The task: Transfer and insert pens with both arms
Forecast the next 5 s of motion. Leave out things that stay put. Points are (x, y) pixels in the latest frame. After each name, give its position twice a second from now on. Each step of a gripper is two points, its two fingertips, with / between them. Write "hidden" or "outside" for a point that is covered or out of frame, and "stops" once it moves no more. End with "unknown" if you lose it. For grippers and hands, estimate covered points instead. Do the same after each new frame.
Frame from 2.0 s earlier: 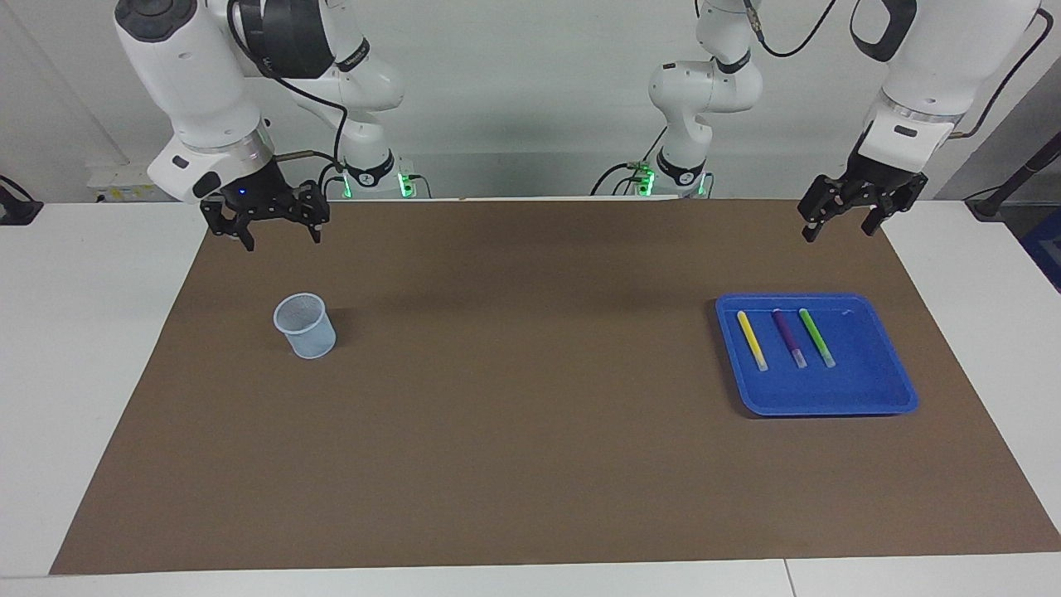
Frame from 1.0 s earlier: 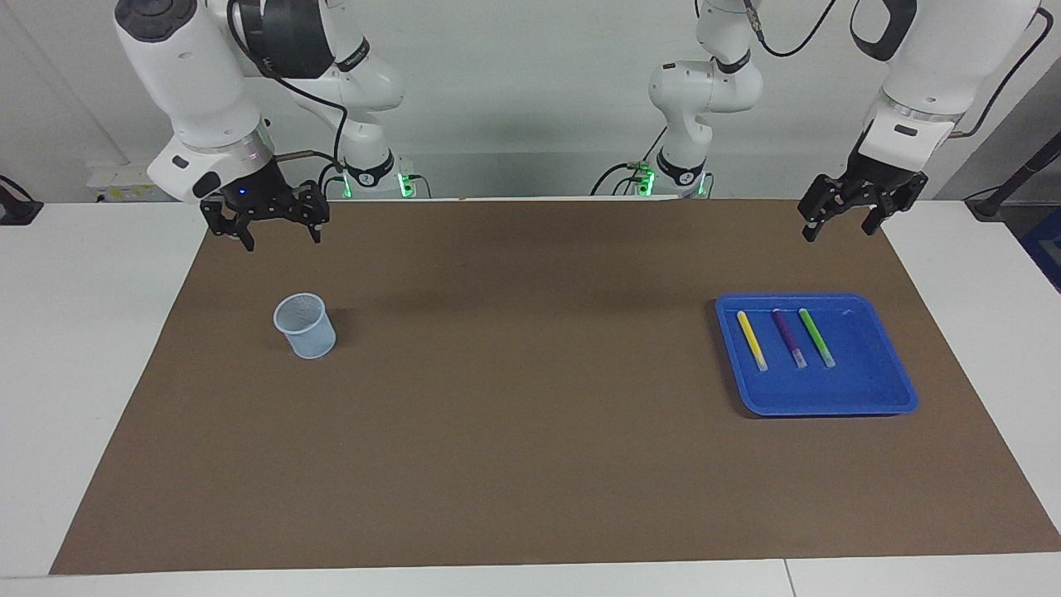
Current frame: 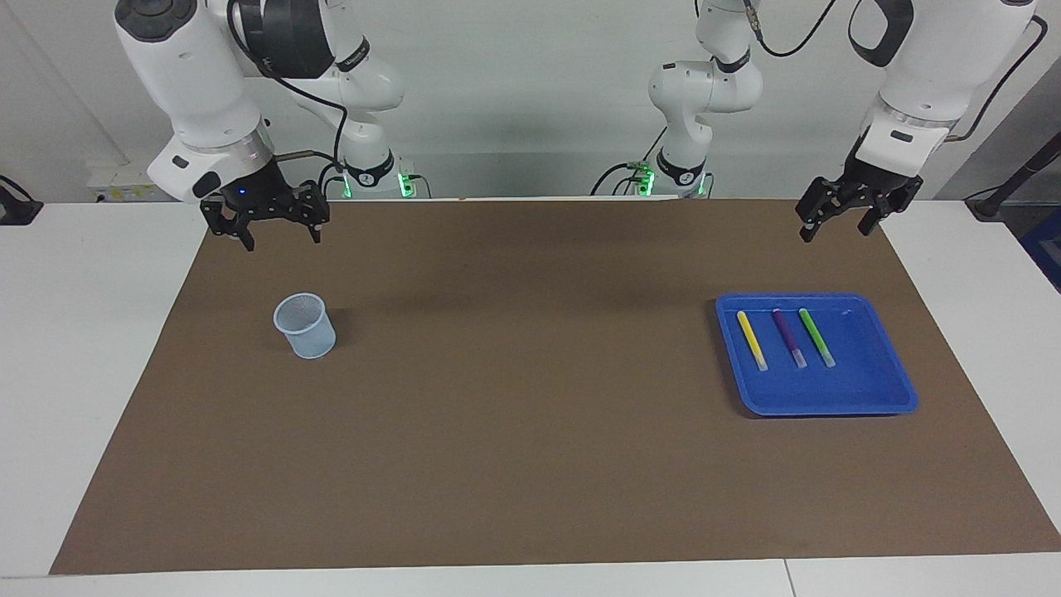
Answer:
robot's left gripper: (808, 238)/(862, 230) (796, 248)/(847, 241) (787, 259)/(835, 252) (776, 278)/(822, 271) (772, 304)/(816, 296) (773, 322)/(815, 313) (766, 340)/(807, 331) (756, 355)/(793, 347) (749, 362)/(783, 356) (759, 363)/(773, 360) (762, 360)/(769, 359)

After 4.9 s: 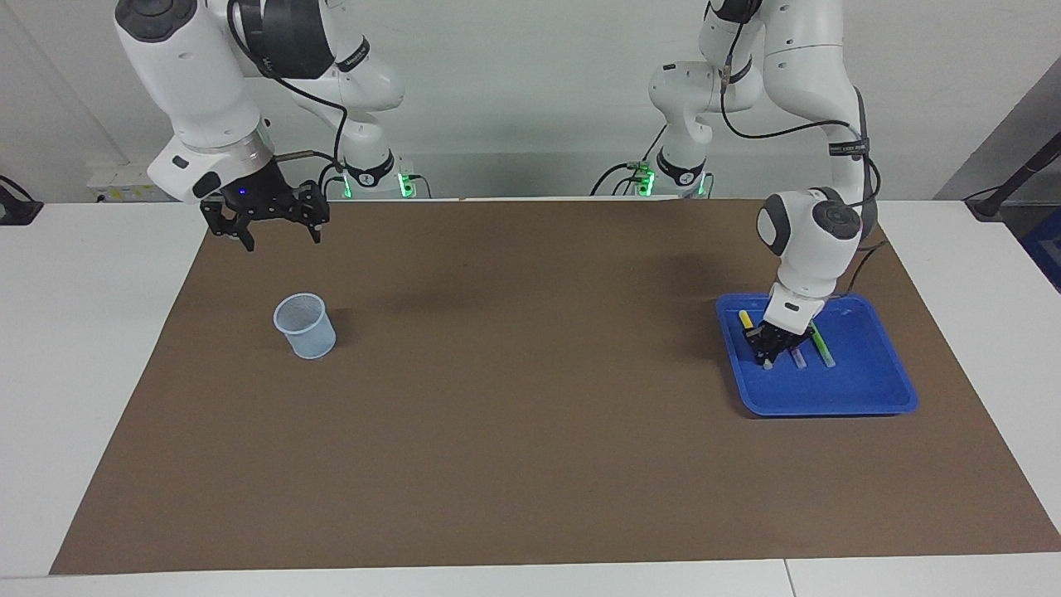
yellow pen: (756, 338) (756, 332) (761, 326) (764, 307) (754, 293) (736, 268) (702, 238) (682, 222) (667, 214) (650, 214) (650, 211)
robot's left gripper: (762, 361)/(770, 360) (761, 353)/(769, 352) (772, 346)/(779, 344) (781, 331)/(786, 327) (773, 316)/(776, 311) (753, 279)/(754, 273) (716, 260)/(716, 253) (696, 237)/(694, 230) (686, 231)/(683, 223) (670, 231)/(667, 224) (669, 228)/(666, 220)
robot's right gripper: (254, 246)/(316, 239) (254, 246)/(316, 239) (254, 246)/(316, 239) (254, 246)/(316, 239) (254, 246)/(316, 239) (253, 246)/(315, 239) (328, 240)/(382, 224) (460, 224)/(509, 211) (552, 188)/(594, 174) (598, 186)/(640, 170) (609, 202)/(652, 188)

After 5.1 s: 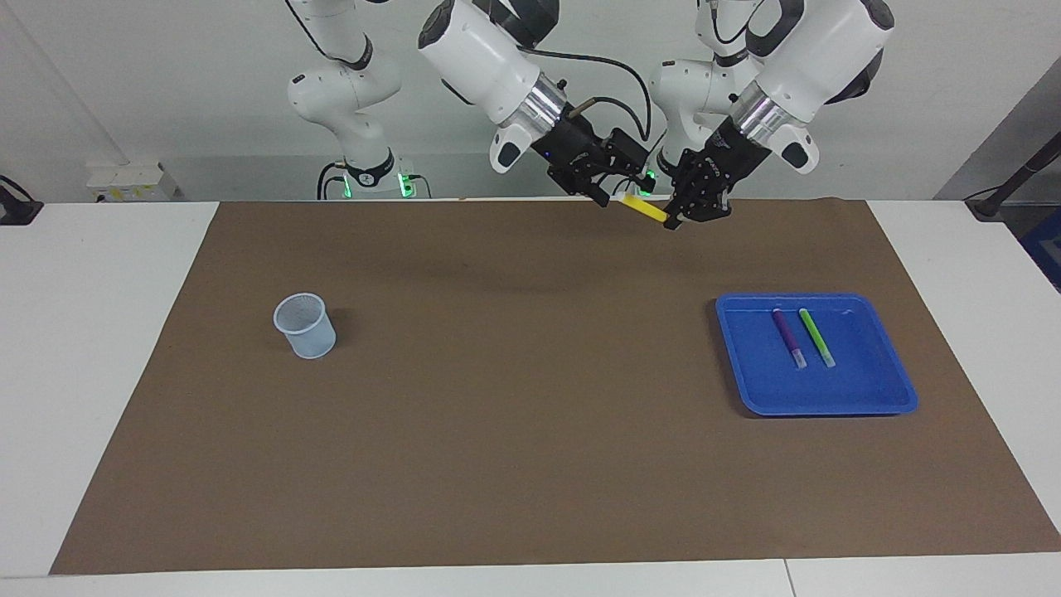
yellow pen: (650, 211) (648, 209) (647, 207) (647, 206) (640, 207) (608, 216) (498, 231) (368, 264) (308, 297) (298, 304) (301, 319)
robot's left gripper: (669, 228)/(665, 220) (669, 226)/(666, 219) (669, 225)/(666, 218) (669, 223)/(666, 216) (670, 223)/(667, 216) (678, 231)/(664, 202) (673, 229)/(666, 206) (695, 221)/(701, 206) (738, 214)/(753, 208) (782, 213)/(804, 210) (808, 234)/(831, 232)
robot's right gripper: (611, 205)/(654, 191) (623, 220)/(657, 210) (635, 214)/(662, 205) (643, 212)/(658, 208) (645, 212)/(654, 209) (627, 216)/(637, 212) (501, 243)/(510, 238) (358, 276)/(367, 270) (302, 307)/(311, 300) (297, 314)/(305, 308) (285, 319)/(306, 302)

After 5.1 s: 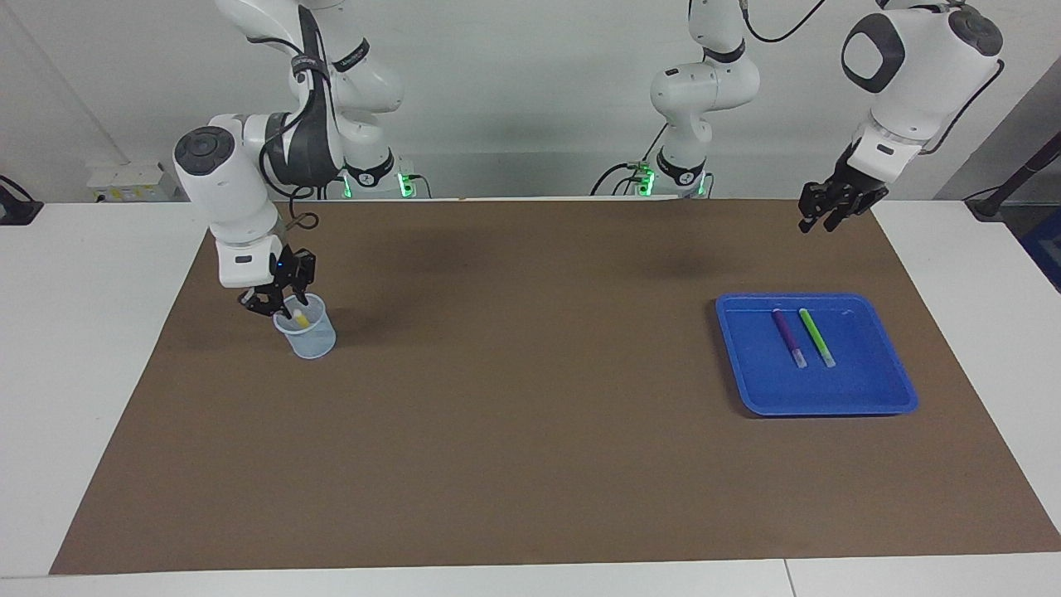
purple pen: (789, 338) (789, 338) (789, 338) (789, 338) (789, 338) (789, 338) (793, 336) (795, 330) (797, 320) (780, 299) (749, 267)
robot's left gripper: (809, 238)/(833, 236) (808, 265)/(831, 263) (805, 295)/(827, 293) (799, 312)/(826, 310) (794, 333)/(820, 331) (788, 345)/(814, 343) (795, 346)/(802, 345) (795, 340)/(803, 339) (799, 328)/(805, 326) (784, 308)/(789, 304) (759, 279)/(760, 274)
robot's right gripper: (283, 320)/(307, 299) (308, 303)/(346, 269) (385, 245)/(430, 215) (453, 223)/(501, 207) (508, 216)/(553, 206) (528, 211)/(572, 203) stops

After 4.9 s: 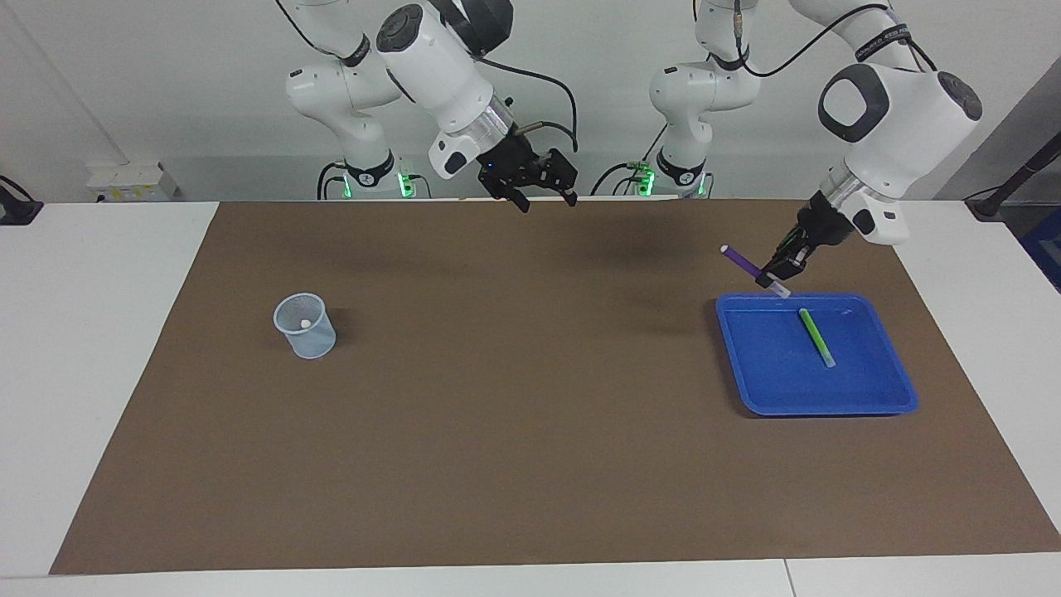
purple pen: (756, 272) (707, 242) (672, 212) (655, 204) (643, 202) (638, 201) (640, 201) (640, 201) (633, 201) (525, 204) (430, 213)
robot's left gripper: (764, 284)/(765, 279) (718, 255)/(717, 249) (681, 227)/(679, 221) (646, 215)/(643, 209) (645, 212)/(642, 207) (645, 212)/(642, 206) (646, 211)/(643, 206) (647, 211)/(644, 205) (657, 217)/(643, 189) (680, 212)/(674, 186) (711, 199)/(721, 180)
robot's right gripper: (530, 209)/(573, 203) (533, 207)/(576, 201) (564, 203)/(604, 194) (615, 180)/(655, 165) (612, 197)/(652, 182) (616, 201)/(645, 190) (627, 200)/(638, 196) (628, 199)/(636, 197) (609, 206)/(617, 203) (516, 209)/(525, 205) (396, 229)/(404, 224)

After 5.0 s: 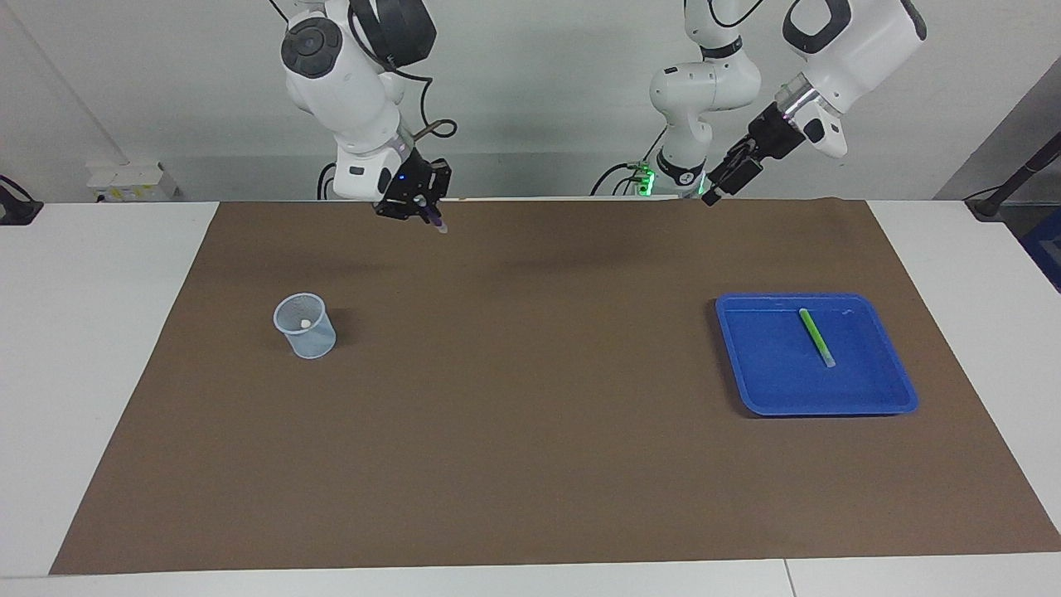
purple pen: (431, 212) (323, 263) (292, 290) (296, 293) (296, 301) (298, 313) stops
robot's left gripper: (711, 199)/(721, 180) (749, 192)/(777, 184) (779, 198)/(817, 196) (788, 231)/(831, 232) (787, 266)/(829, 268) (790, 282)/(837, 287) (790, 293)/(835, 297) (802, 305)/(843, 304) (799, 328)/(839, 326) (803, 336)/(827, 334) (810, 337)/(818, 337)
robot's right gripper: (396, 229)/(404, 224) (326, 267)/(332, 260) (290, 294)/(296, 287) (298, 294)/(305, 288) (286, 301)/(299, 288) (293, 303)/(325, 272) (333, 287)/(369, 253) (394, 259)/(436, 230) (436, 238)/(480, 218) (491, 222)/(534, 211) (511, 217)/(553, 211)

